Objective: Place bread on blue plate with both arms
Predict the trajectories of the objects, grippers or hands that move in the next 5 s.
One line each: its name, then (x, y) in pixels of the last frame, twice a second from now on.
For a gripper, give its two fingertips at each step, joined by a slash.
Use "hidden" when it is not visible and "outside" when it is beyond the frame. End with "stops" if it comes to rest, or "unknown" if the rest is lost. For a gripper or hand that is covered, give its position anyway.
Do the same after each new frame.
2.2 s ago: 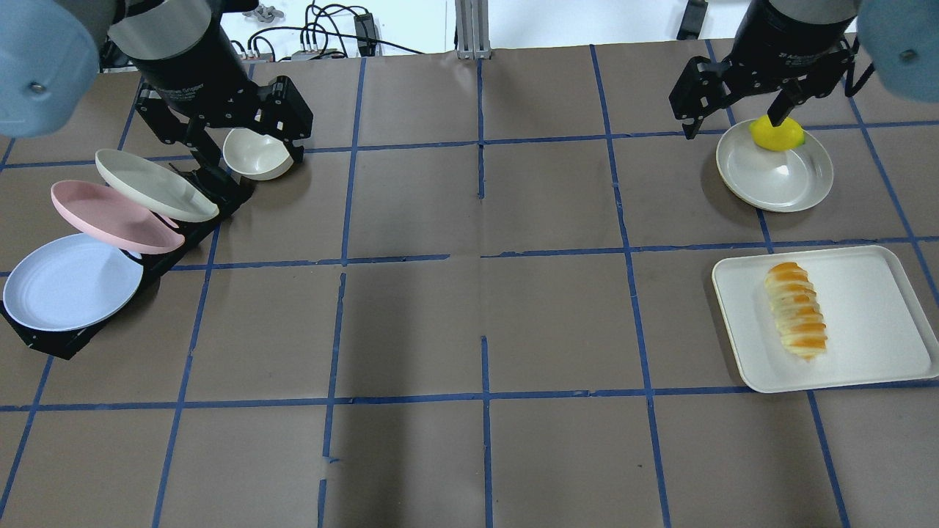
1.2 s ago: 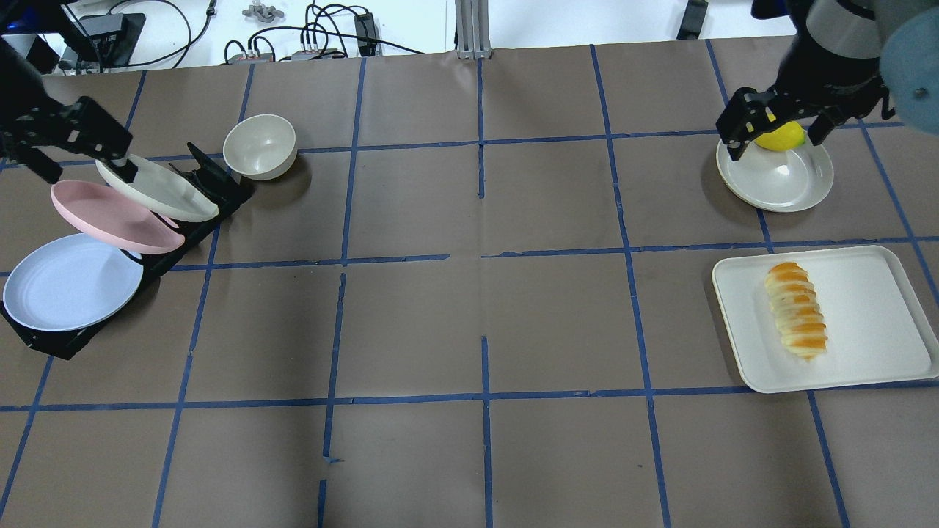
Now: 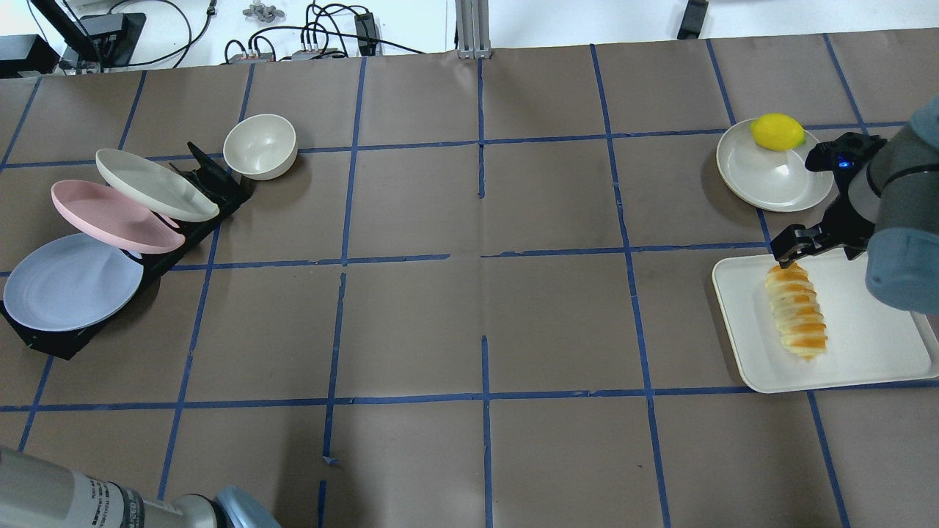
blue plate: (72, 282) (72, 282) (72, 282) (72, 282) (69, 281) (60, 280) (24, 273) (22, 244) (94, 204) (242, 202) (369, 219)
striped bread roll: (795, 309) (795, 309) (795, 309) (795, 309) (794, 310) (793, 310) (799, 301) (826, 272) (873, 239) (921, 214) (889, 186)
robot's left gripper: outside outside/(10, 256) (6, 253)/(38, 256) (21, 259)/(48, 262) (31, 265)/(43, 266) (18, 260)/(19, 260) outside outside (21, 167)/(23, 167) (188, 172)/(191, 172) (319, 194)/(321, 195)
robot's right gripper: (784, 260)/(846, 252) (779, 274)/(837, 269) (768, 292)/(823, 287) (770, 301)/(823, 297) (765, 315)/(817, 310) (770, 317)/(811, 313) (792, 307)/(801, 306) (816, 280)/(825, 279) (864, 245)/(873, 243) (915, 226)/(926, 224) (900, 199)/(912, 198)

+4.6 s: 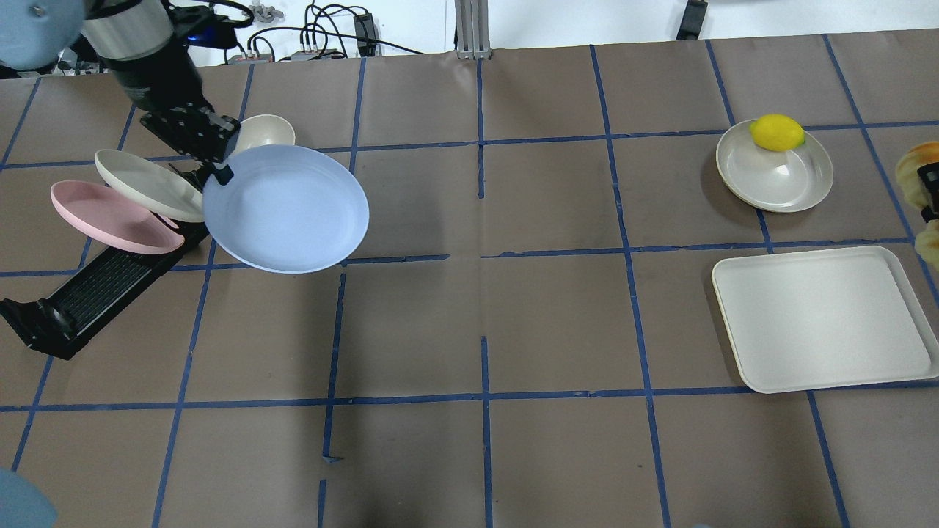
blue plate: (286, 208) (400, 223) (445, 226) (473, 226) (476, 232) stops
striped bread roll: (933, 207) (873, 179) (770, 173) (683, 176) (636, 185) (593, 201) (551, 213) (512, 218) (491, 223) (483, 229) (485, 233)
robot's left gripper: (227, 180)/(230, 180) (344, 200)/(346, 200) (392, 209)/(394, 209) (420, 212)/(422, 212) (420, 209)/(434, 209) (342, 186)/(395, 186) (260, 166)/(326, 170) (228, 171)/(300, 175) (235, 155)/(306, 156) stops
robot's right gripper: (928, 218)/outside (867, 190)/(880, 189) (754, 174)/(765, 172) (674, 180)/(684, 179) (618, 187)/(627, 187) (595, 197)/(604, 197) (540, 217)/(549, 217) (501, 224)/(509, 223) (482, 218)/(489, 217) (475, 232)/(483, 231) (468, 237)/(490, 233)

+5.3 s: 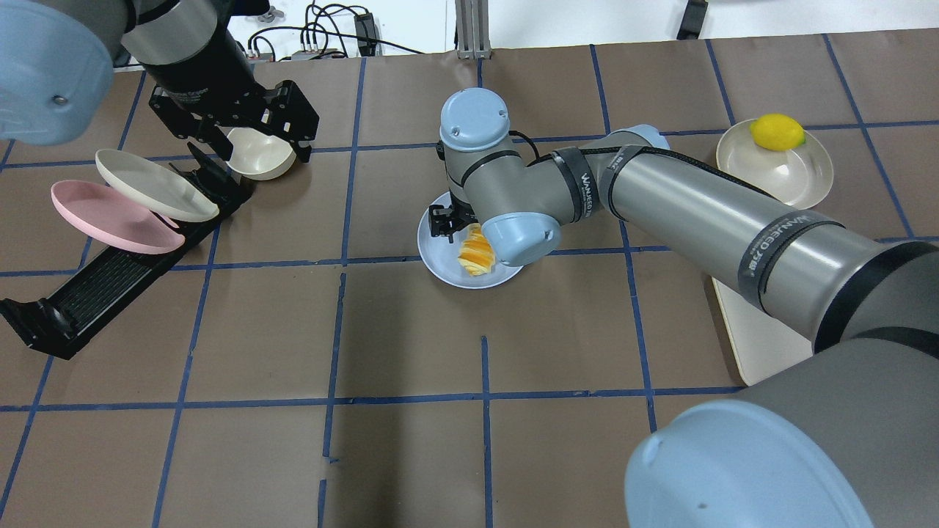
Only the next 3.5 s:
robot's right gripper: (454, 236)/(504, 228) (462, 199)/(516, 191) (507, 129)/(568, 119) (606, 93)/(674, 81) (668, 92)/(743, 78) (668, 136)/(748, 124) (662, 160)/(740, 149) (663, 161)/(741, 150)

